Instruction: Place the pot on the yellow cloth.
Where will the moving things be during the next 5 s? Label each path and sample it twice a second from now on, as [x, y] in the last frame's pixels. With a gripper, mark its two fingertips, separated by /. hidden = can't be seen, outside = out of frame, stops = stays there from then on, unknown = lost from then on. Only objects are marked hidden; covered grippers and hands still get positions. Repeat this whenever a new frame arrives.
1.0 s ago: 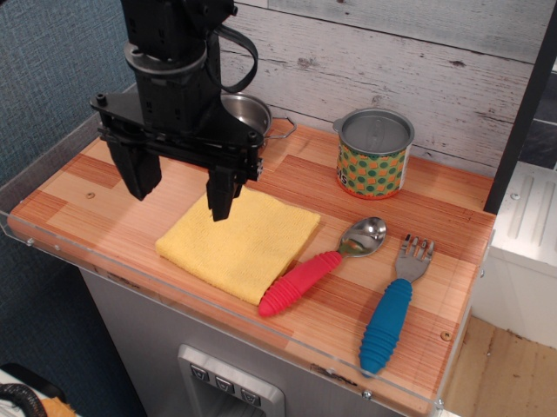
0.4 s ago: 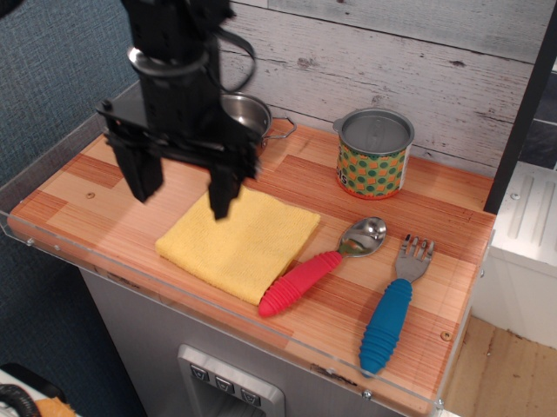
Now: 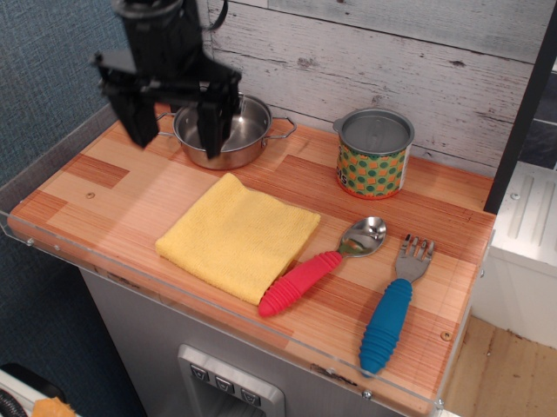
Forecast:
small steel pot: [223, 131] [223, 131] [223, 131] [223, 131] [223, 131] [221, 131] [214, 128] [200, 129] [193, 122] [187, 129] [197, 154]
black robot gripper: [144, 144]/[212, 156] [174, 104]/[233, 117] [212, 105]/[262, 123] [224, 121]/[269, 141] [231, 135]/[272, 156] [236, 146]/[272, 168] [237, 153]/[251, 162] [226, 149]/[237, 157] [222, 137]/[233, 145] [221, 146]/[233, 154] [233, 175]/[246, 185]

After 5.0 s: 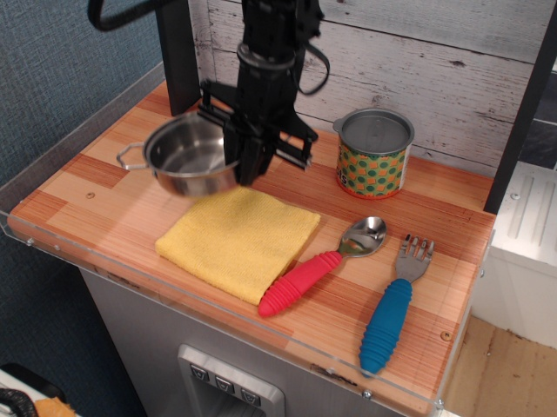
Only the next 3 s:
small steel pot: [197, 154] [208, 184] [225, 201] [230, 208] [234, 215] stops
black robot gripper: [233, 175]/[246, 185] [244, 208]/[257, 218] [262, 225]/[274, 235] [262, 230]/[281, 242] [261, 235]/[288, 248] [237, 224]/[297, 244] [225, 201]/[289, 216]

